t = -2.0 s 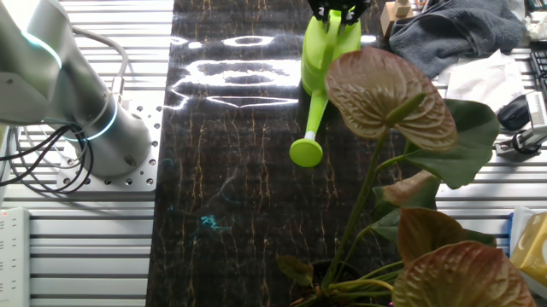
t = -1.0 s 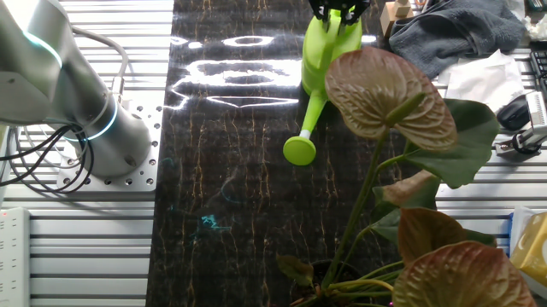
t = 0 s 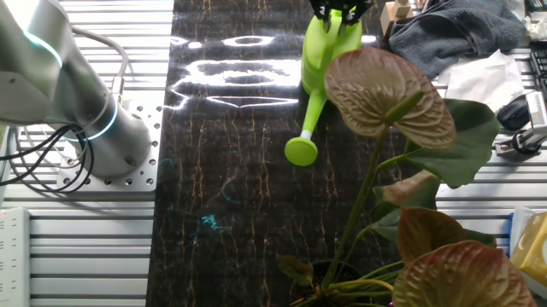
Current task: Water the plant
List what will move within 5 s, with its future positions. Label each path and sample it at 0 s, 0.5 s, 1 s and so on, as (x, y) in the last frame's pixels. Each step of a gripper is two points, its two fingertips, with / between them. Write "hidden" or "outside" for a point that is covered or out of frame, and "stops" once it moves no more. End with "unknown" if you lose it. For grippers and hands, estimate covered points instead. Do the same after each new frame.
green watering can: (324, 74) (325, 75) (325, 75) (324, 73) (323, 72) (320, 64) (319, 57) (323, 57) (325, 62) (324, 67) (322, 73)
black two-finger gripper: (326, 29)/(342, 31) (327, 29)/(343, 31) (327, 29)/(344, 31) (326, 28)/(343, 30) (326, 26)/(342, 29) (324, 19)/(340, 23) (323, 12)/(338, 15) (324, 11)/(340, 13) (322, 15)/(339, 16) (320, 20)/(336, 20) (317, 26)/(334, 25)

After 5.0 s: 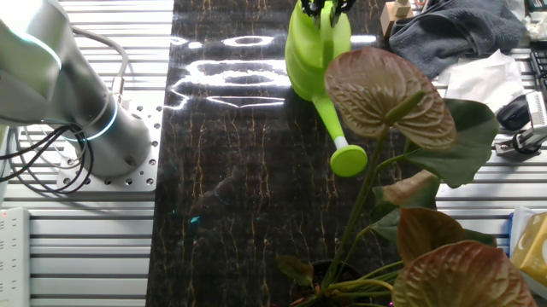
green watering can: (322, 73) (318, 84) (314, 95) (312, 100) stops
black two-finger gripper: (317, 26)/(334, 25) (312, 36)/(329, 35) (307, 47)/(324, 46) (305, 51)/(322, 50) stops

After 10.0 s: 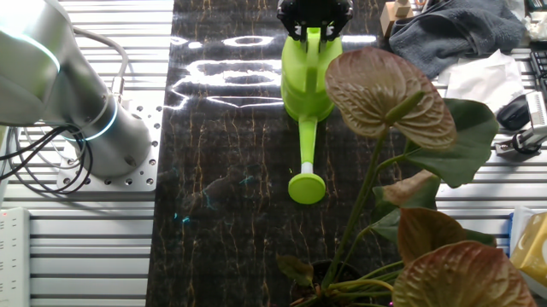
green watering can: (309, 100) (309, 100) (309, 101) (308, 100) (308, 99) (307, 99) (307, 99) (310, 104) (315, 111) (319, 118) (324, 125)
black two-finger gripper: (303, 49)/(322, 50) (303, 49)/(322, 50) (303, 51)/(322, 52) (303, 49)/(322, 50) (303, 49)/(321, 49) (303, 49)/(321, 49) (303, 49)/(321, 49) (307, 54)/(325, 55) (311, 61)/(329, 62) (315, 68)/(333, 69) (320, 75)/(338, 75)

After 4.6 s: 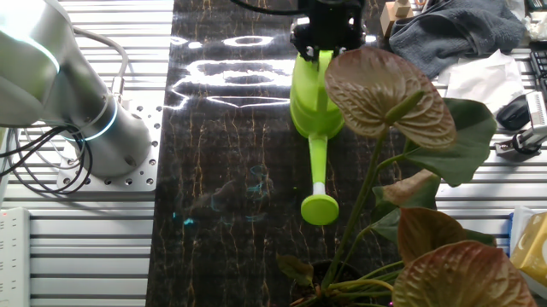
green watering can: (320, 119) (325, 127) (329, 134) (331, 140) (326, 141) (320, 141) stops
black two-finger gripper: (315, 69)/(333, 70) (321, 76)/(339, 76) (325, 82)/(343, 82) (328, 88)/(346, 88) (328, 87)/(345, 88) (326, 85)/(343, 87) (326, 83)/(343, 86) (327, 81)/(344, 83) (327, 78)/(344, 81) (327, 76)/(344, 78) (326, 74)/(346, 77)

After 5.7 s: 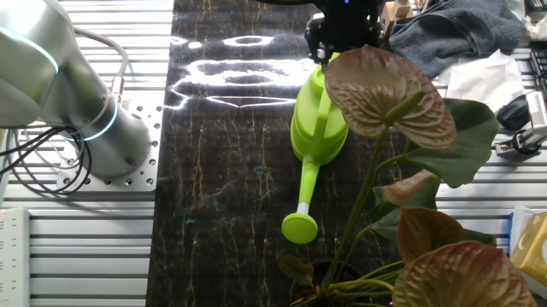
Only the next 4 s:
black two-finger gripper: (324, 71)/(350, 74) (315, 70)/(357, 75) (314, 71)/(357, 77) (316, 78)/(357, 84) (316, 80)/(357, 85) (316, 81)/(357, 86) (316, 81)/(357, 86) (316, 81)/(355, 86) (323, 80)/(348, 84)

